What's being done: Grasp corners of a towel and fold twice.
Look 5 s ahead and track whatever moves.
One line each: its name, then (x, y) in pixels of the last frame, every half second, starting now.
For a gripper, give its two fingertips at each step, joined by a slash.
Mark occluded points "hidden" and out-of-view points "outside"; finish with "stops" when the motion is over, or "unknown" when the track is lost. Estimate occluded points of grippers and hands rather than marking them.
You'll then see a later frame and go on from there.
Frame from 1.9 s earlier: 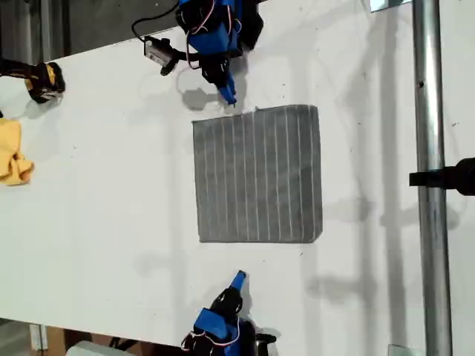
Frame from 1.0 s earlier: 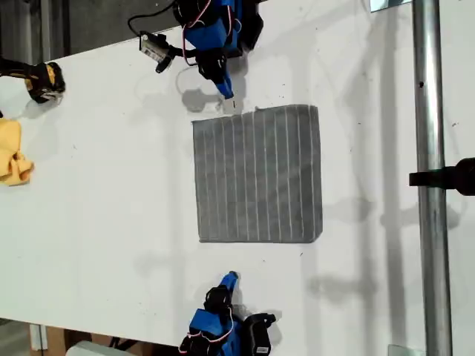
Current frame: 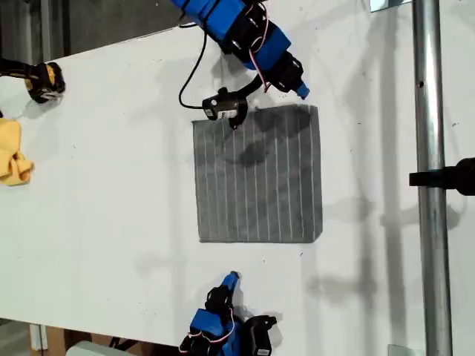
robot's left gripper: (235, 271)/(235, 272) (235, 271)/(235, 272) (237, 272)/(237, 272) (238, 272)/(238, 273) (238, 272)/(238, 273) (238, 274)/(238, 275) (265, 260)/(265, 261) (313, 236)/(304, 242) (311, 231)/(298, 243) (309, 228)/(299, 240) (311, 220)/(310, 221)
robot's right gripper: (307, 97)/(307, 97) (303, 99)/(301, 96) (308, 103)/(299, 86) (307, 109)/(298, 91) (310, 115)/(304, 104) (309, 116)/(309, 116) stops

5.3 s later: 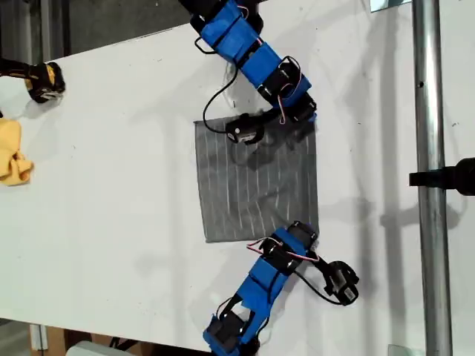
gray striped towel: (258, 178) (253, 181) (248, 183) (239, 184) (240, 185) stops
robot's left gripper: (315, 231)/(314, 232) (328, 247)/(327, 248) (242, 226)/(242, 227) (224, 234)/(223, 235) (259, 237)/(259, 238) (252, 238)/(251, 241) (246, 248)/(244, 259) (241, 272)/(242, 278) (241, 271)/(242, 277) (243, 272)/(244, 278) (245, 274)/(245, 281)
robot's right gripper: (314, 116)/(313, 116) (317, 109)/(317, 109) (240, 134)/(240, 134) (218, 134)/(218, 133) (250, 131)/(250, 130) (242, 122)/(239, 115) (236, 108)/(230, 88) (236, 91)/(236, 74) (239, 108)/(241, 81) (238, 111)/(237, 81) (239, 132)/(238, 121)

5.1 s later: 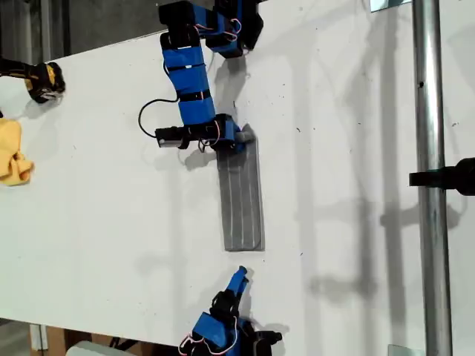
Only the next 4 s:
gray striped towel: (240, 188) (238, 172) (236, 156) (235, 141) (235, 148) (235, 155) (235, 159) stops
robot's right gripper: (239, 133)/(238, 128) (238, 132)/(238, 131) (220, 92)/(221, 91) (223, 119)/(223, 119) (232, 163)/(232, 163) (231, 170)/(230, 154) (216, 154)/(216, 144) (220, 101)/(220, 100) (229, 97)/(230, 91)

